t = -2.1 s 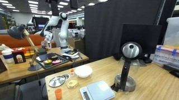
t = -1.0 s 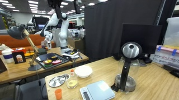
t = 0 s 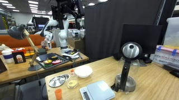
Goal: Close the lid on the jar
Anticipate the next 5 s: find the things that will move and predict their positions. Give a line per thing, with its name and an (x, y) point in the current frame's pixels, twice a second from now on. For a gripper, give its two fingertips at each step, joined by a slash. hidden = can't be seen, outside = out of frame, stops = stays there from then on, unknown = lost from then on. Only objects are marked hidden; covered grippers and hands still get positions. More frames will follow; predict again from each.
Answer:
gripper: (78, 29)/(63, 30) (72, 68)/(61, 63) (70, 74)/(60, 67) (69, 79)/(59, 71) outside/(57, 89) outside/(57, 92) outside/(62, 99) outside/(65, 99) outside/(67, 98) outside/(69, 99) outside

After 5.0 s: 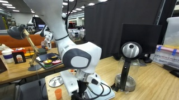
clear glass jar lid: hidden hidden (71, 78) (72, 76) (73, 73) (73, 72) (73, 73) (72, 74) stops
gripper: outside outside/(72, 99) (70, 84)/(68, 81) (72, 71)/(68, 70) (74, 68)/(71, 67) (75, 72)/(71, 71) (74, 73)/(71, 72) (73, 73)/(69, 72) (73, 73)/(69, 72) (74, 73)/(68, 72) (76, 72)/(68, 70)

